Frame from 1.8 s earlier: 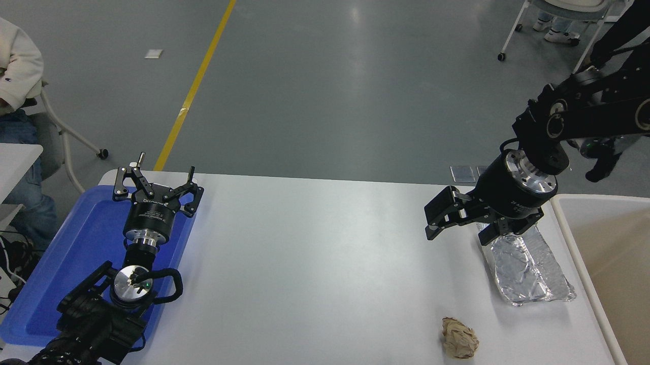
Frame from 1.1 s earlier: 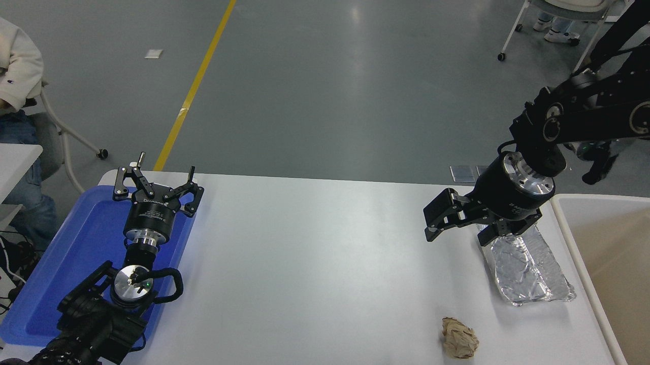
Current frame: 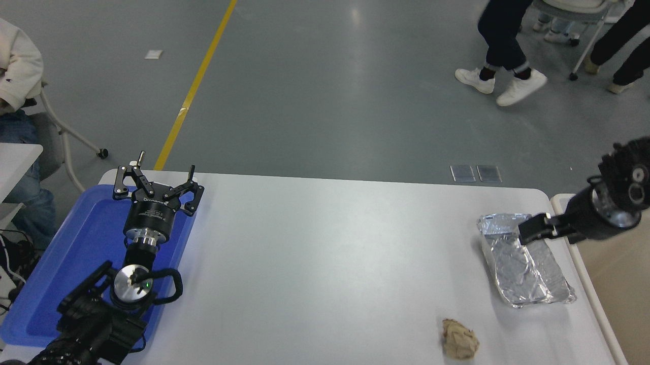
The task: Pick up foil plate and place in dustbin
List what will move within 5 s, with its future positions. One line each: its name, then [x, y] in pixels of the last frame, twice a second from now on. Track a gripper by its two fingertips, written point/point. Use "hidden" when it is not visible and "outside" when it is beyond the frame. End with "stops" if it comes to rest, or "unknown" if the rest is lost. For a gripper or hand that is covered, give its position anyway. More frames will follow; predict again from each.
silver foil tray: [524, 260] [524, 260] [524, 260] [524, 260] [521, 257] [515, 253] [511, 252] [513, 246] [540, 233] [562, 211] [586, 185]
robot's right gripper: [528, 236]/[574, 235] [551, 240]/[595, 238] [541, 254]/[582, 251] [536, 260]/[563, 259] [543, 261]/[546, 261] [542, 261]/[542, 261] [539, 250]/[539, 250] [542, 239]/[542, 239] [571, 220]/[571, 220] [606, 193]/[606, 193] [633, 172]/[633, 172]

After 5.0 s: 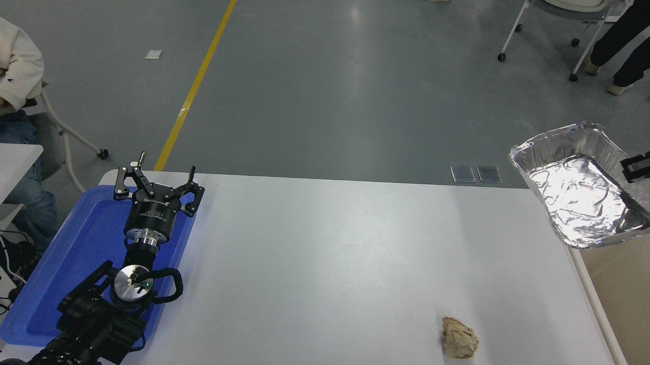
silver foil tray: [586, 185] [606, 178] [635, 168] [644, 190] [648, 217] [641, 242] [634, 249] hidden hidden hidden hidden
robot's right gripper: [634, 172]/[634, 172] outside outside outside outside outside outside [624, 249]/outside [571, 215]/[617, 221] [539, 170]/[583, 172] [529, 133]/[576, 125]

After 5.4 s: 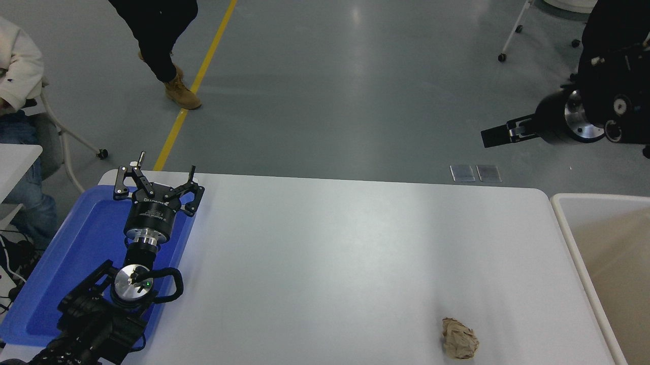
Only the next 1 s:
robot's right gripper: [491, 136]/[538, 123] [426, 149]/[474, 140] [387, 187]/[437, 180]

